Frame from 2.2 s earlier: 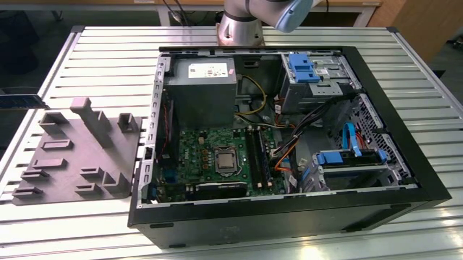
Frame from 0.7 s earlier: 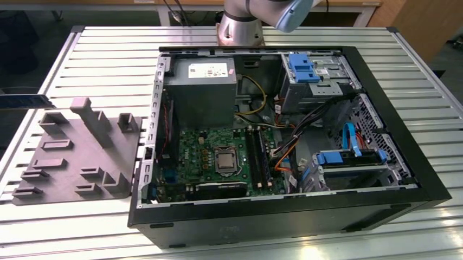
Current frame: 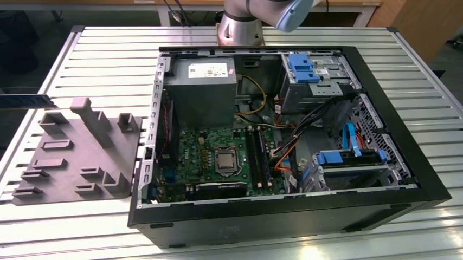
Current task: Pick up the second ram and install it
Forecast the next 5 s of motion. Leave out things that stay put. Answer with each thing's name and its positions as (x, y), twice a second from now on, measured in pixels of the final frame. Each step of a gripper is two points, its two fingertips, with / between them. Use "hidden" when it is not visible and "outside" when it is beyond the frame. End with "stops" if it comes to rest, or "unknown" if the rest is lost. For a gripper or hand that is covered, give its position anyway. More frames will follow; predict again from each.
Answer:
RAM stick: (1, 102) (2, 102) (3, 102) (5, 102) (6, 101) (8, 101) (9, 101) (11, 101) (14, 101) (18, 101) (21, 100)
gripper: outside outside outside outside outside outside outside outside outside outside (2, 95)/(2, 96)

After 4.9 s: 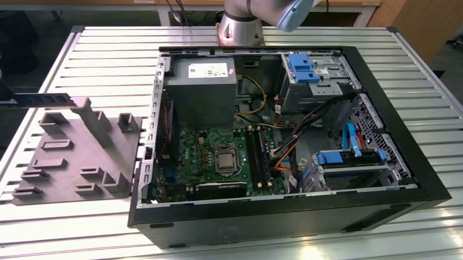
RAM stick: (21, 100) (24, 100) (26, 100) (28, 100) (30, 100) (33, 100) (36, 100) (40, 100) (43, 100) (46, 100) (49, 100)
gripper: (2, 95)/(1, 96) (5, 95)/(4, 96) (7, 95)/(7, 96) (9, 95)/(9, 96) (12, 95)/(12, 96) (15, 95)/(15, 96) (18, 95)/(17, 96) (21, 95)/(21, 96) (25, 94)/(24, 95) (28, 94)/(28, 95) (32, 94)/(31, 95)

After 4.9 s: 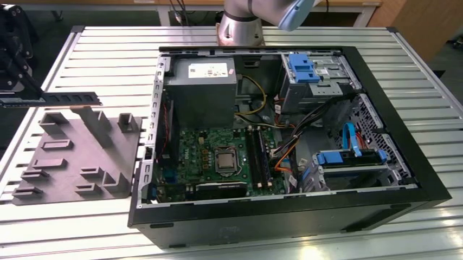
RAM stick: (48, 100) (52, 99) (55, 99) (58, 99) (61, 99) (64, 99) (67, 98) (68, 98) (69, 98) stops
gripper: (31, 94)/(30, 95) (34, 94)/(34, 95) (39, 94)/(38, 95) (41, 93)/(41, 94) (45, 93)/(44, 94) (48, 93)/(48, 94) (50, 93)/(50, 94) (51, 93)/(51, 94) (53, 92)/(53, 93) stops

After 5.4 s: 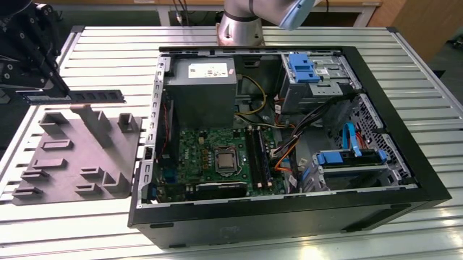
RAM stick: (74, 97) (76, 97) (78, 97) (80, 97) (82, 97) (85, 96) (88, 96) (91, 96) (94, 96) (97, 96) (100, 96)
gripper: (58, 92)/(58, 93) (60, 92)/(60, 93) (62, 91)/(62, 92) (64, 91)/(63, 92) (66, 91)/(66, 92) (69, 91)/(69, 92) (73, 91)/(73, 92) (76, 91)/(76, 92) (80, 90)/(79, 91) (82, 90)/(82, 91) (85, 90)/(84, 91)

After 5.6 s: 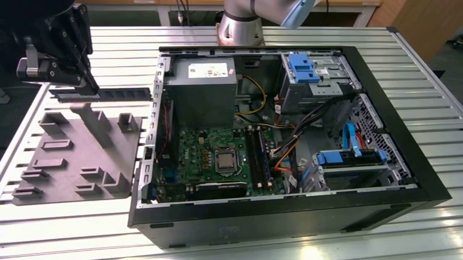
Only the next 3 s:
RAM stick: (103, 95) (107, 95) (110, 94) (113, 94) (116, 94) (118, 93) (121, 93)
gripper: (89, 90)/(88, 91) (92, 89)/(92, 90) (96, 89)/(95, 90) (99, 89)/(99, 90) (104, 88)/(103, 89) (107, 88)/(107, 89) (110, 88)/(110, 89)

